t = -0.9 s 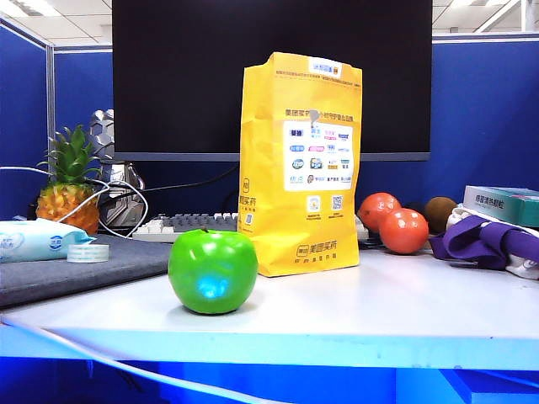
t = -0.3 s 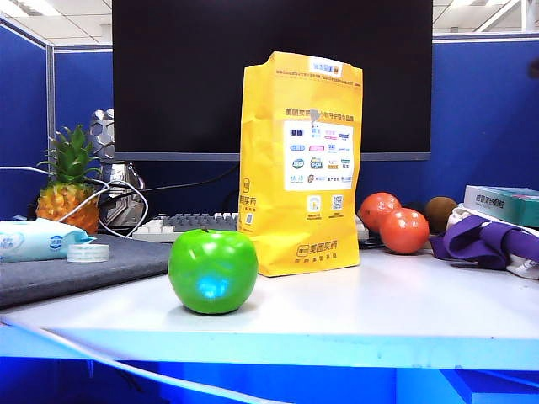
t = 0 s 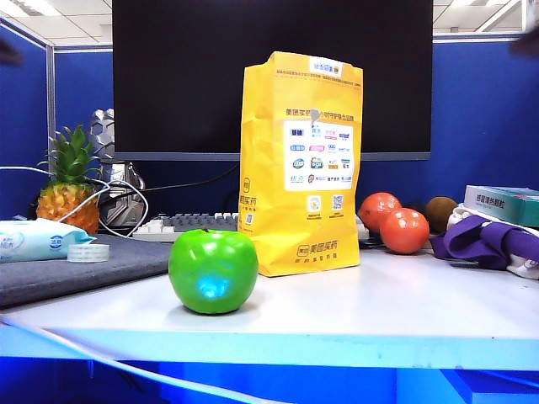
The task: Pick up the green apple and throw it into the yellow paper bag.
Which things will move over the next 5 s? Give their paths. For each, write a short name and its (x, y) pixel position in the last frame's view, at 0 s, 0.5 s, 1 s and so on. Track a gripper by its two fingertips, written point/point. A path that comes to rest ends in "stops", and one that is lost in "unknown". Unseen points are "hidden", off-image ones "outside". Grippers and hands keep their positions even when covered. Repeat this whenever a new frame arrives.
green apple: (213, 271) (213, 271) (213, 271) (213, 271) (201, 272) (186, 274) (202, 199) hidden (294, 1) (295, 18) (297, 50)
robot's left gripper: outside/(18, 64) (89, 96)/(126, 63) (170, 164)/(203, 147) (187, 218)/(222, 219) (213, 236)/(252, 245) (209, 259)/(243, 272) (223, 198)/(252, 207) outside outside outside (298, 23)/(331, 17)
robot's right gripper: (518, 45)/outside (507, 20)/outside (419, 79)/(471, 130) (356, 120)/(402, 169) (341, 121)/(383, 169) (340, 118)/(381, 165) (340, 116)/(382, 159) (339, 109)/(379, 151) outside/(356, 31) outside/(400, 7) outside

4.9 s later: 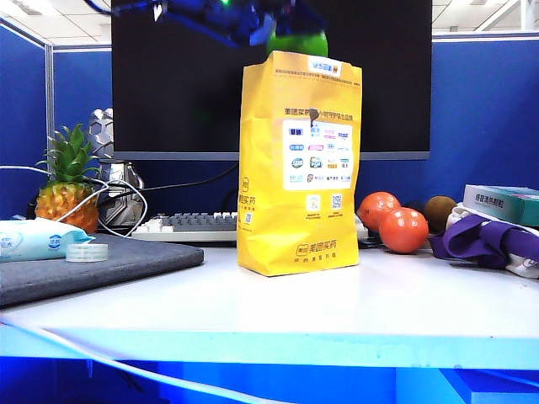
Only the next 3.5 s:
robot's left gripper: (302, 24)/(329, 18) outside outside outside outside outside outside outside
robot's right gripper: outside outside outside outside (486, 47)/outside (511, 84)/outside (513, 105)/outside outside

